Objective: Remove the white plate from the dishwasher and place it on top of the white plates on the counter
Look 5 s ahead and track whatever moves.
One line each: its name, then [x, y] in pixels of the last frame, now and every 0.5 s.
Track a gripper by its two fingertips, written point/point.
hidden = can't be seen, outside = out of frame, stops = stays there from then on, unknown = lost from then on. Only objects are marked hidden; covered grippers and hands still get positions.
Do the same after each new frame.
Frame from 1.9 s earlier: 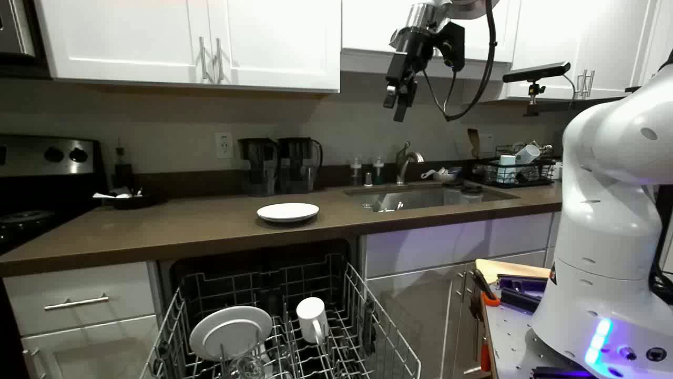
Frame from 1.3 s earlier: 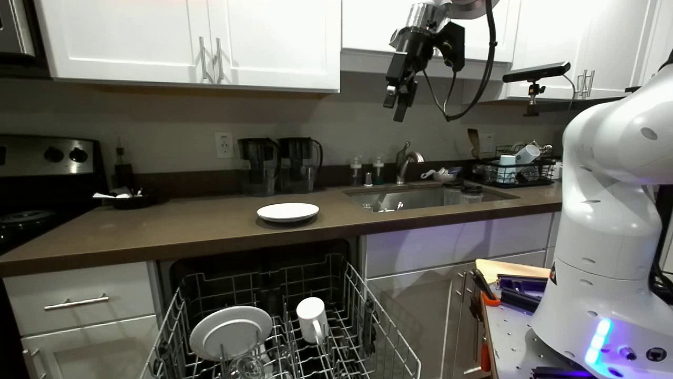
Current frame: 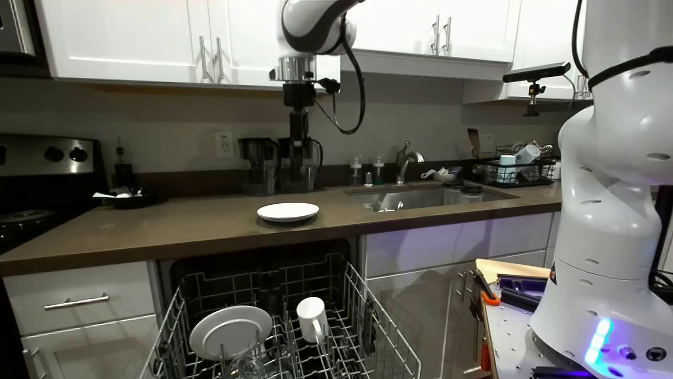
gripper: [306, 148]/[301, 155] [271, 172]/[266, 181] [259, 191]/[257, 200] [253, 215]/[252, 225] [231, 267]/[230, 282] [222, 285]/[219, 301] [223, 283]/[220, 297] [222, 283]/[219, 298] [213, 301]/[207, 322] [232, 320]/[228, 332] [239, 319]/[237, 323]

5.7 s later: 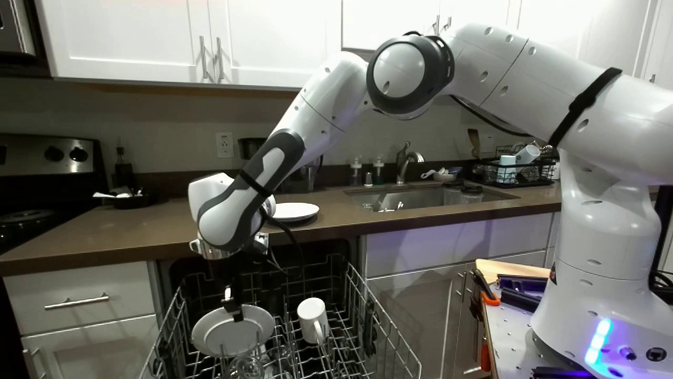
white plate: [232, 331] [242, 313] [252, 295] [262, 274] [268, 248] [278, 228] [289, 211] [297, 201] [299, 208] [304, 217] [300, 206]
gripper: [240, 317]/[240, 320] [245, 302]/[245, 304] [256, 281]/[255, 283] [267, 259]/[266, 260] [270, 235]/[269, 238] [279, 214]/[279, 217] [289, 201]/[288, 204] [297, 195]/[296, 198] [297, 204]/[297, 207] [303, 215]/[303, 218] [297, 205]/[297, 208]

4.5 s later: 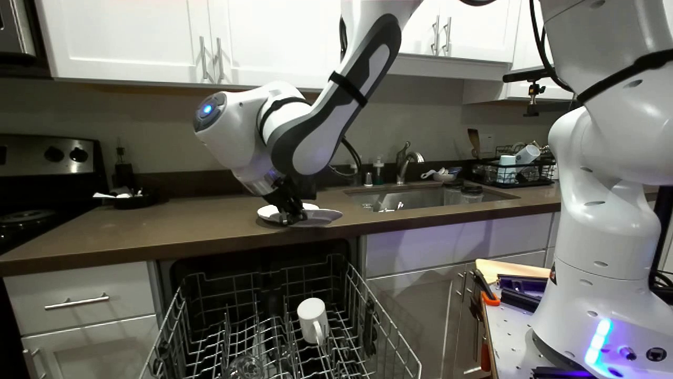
white plate: [304, 218] [300, 205] [302, 189] [303, 175] [295, 187] [292, 196] [290, 203] [289, 206] stops
gripper: [303, 215]/[303, 218] [297, 203]/[297, 206] [302, 180]/[302, 183] [302, 172]/[302, 175] [296, 185]/[296, 188] [294, 196]/[293, 199] [291, 203]/[291, 206] [288, 204]/[288, 209] [287, 203]/[286, 216] stops

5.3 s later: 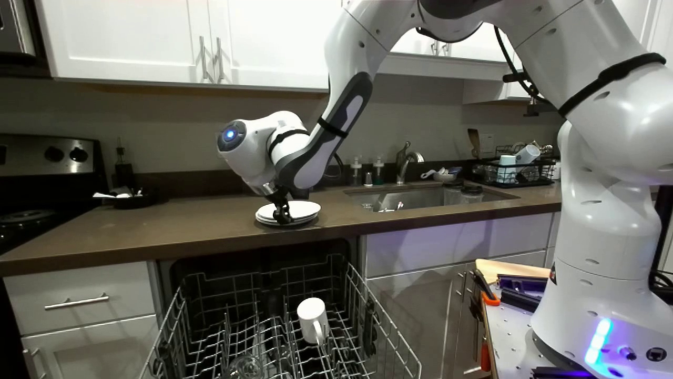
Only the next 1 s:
gripper: [291, 196]/[290, 220] [280, 196]/[278, 218] [263, 193]/[260, 218]

